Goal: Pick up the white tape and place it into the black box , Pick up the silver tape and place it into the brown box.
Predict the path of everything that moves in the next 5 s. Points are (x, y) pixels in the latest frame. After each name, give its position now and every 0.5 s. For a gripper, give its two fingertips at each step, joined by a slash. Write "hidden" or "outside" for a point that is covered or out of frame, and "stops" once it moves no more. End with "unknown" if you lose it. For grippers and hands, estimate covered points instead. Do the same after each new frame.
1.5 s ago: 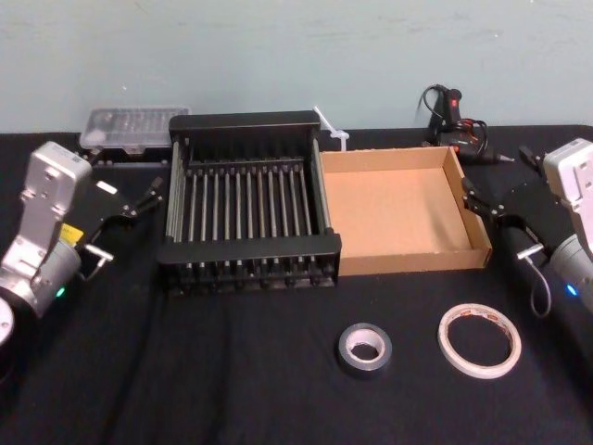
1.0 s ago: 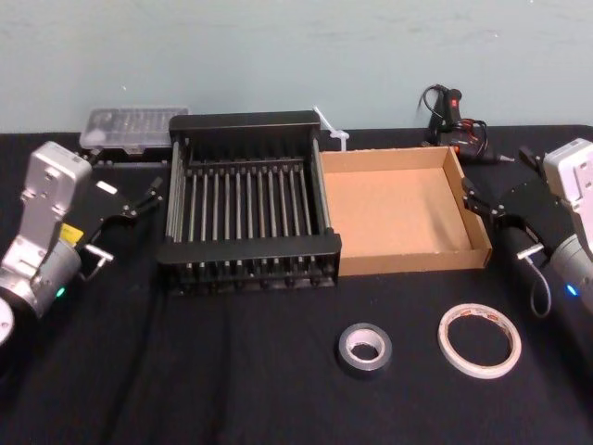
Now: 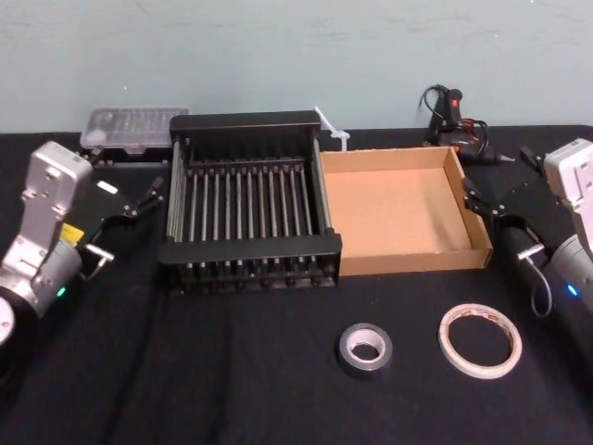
robot's right gripper: (474, 180)/(528, 154) (475, 180)/(529, 154) (486, 177)/(541, 152) (512, 195)/(567, 168) (520, 252)/(571, 223) (502, 289)/(549, 260) (486, 311)/(530, 283) (483, 319)/(525, 292) (482, 323)/(524, 296) (480, 326)/(522, 298) (479, 327)/(521, 300)

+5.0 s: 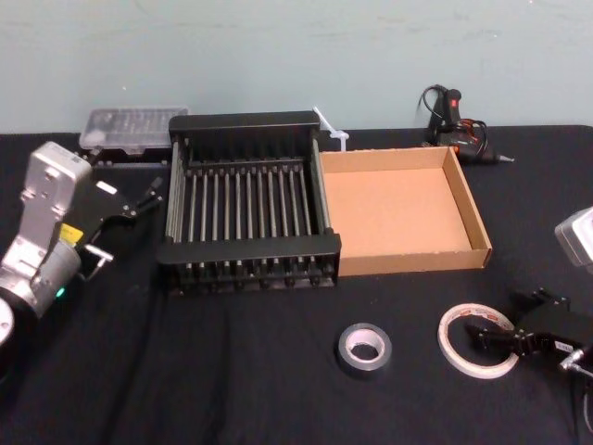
white tape roll: (480, 341) (480, 341) (480, 341) (479, 340) (477, 337) (457, 291) (436, 245) (404, 203) (356, 182) (316, 179) (304, 189)
robot's right gripper: (479, 327)/(521, 300) (480, 327)/(522, 300) (486, 322)/(514, 304) (498, 316)/(506, 310) (501, 315)/(505, 312) (500, 296)/(504, 293) (472, 228)/(477, 225) (425, 179)/(430, 176) (373, 157)/(378, 153) (328, 152)/(332, 148) (315, 149)/(320, 145)

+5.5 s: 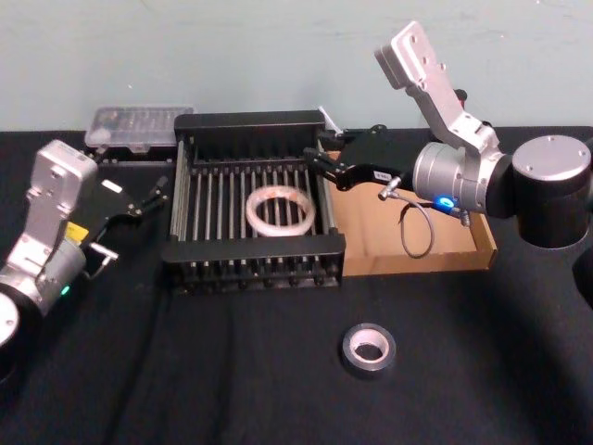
robot's right gripper: (311, 152)/(323, 142) (301, 160)/(331, 135) (299, 165)/(338, 132) (332, 174)/(371, 141) (383, 234)/(420, 198) (392, 292)/(424, 253) (380, 330)/(410, 290) (372, 339)/(401, 297) (367, 340)/(396, 299) stops

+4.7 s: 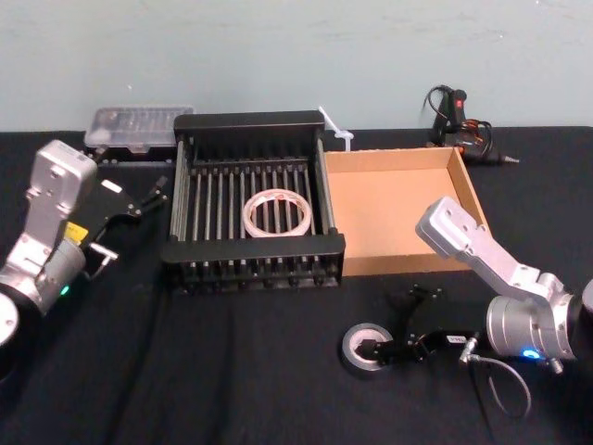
silver tape roll: (366, 350) (370, 349) (374, 346) (378, 337) (388, 287) (407, 213) (413, 207) (409, 226) (413, 223) stops
robot's right gripper: (368, 343)/(397, 301) (369, 339)/(394, 304) (376, 330)/(388, 313) (382, 325)/(387, 318) (394, 266)/(400, 259) (421, 191)/(429, 186) (429, 184)/(436, 180) (421, 188)/(438, 179) (410, 193)/(447, 174) (412, 188)/(459, 165) (444, 170)/(498, 147)

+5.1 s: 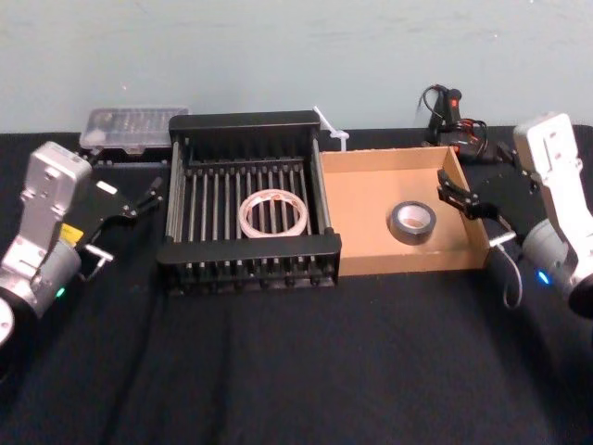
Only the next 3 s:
robot's right gripper: (450, 174)/(505, 152) (470, 194)/(526, 176) stops

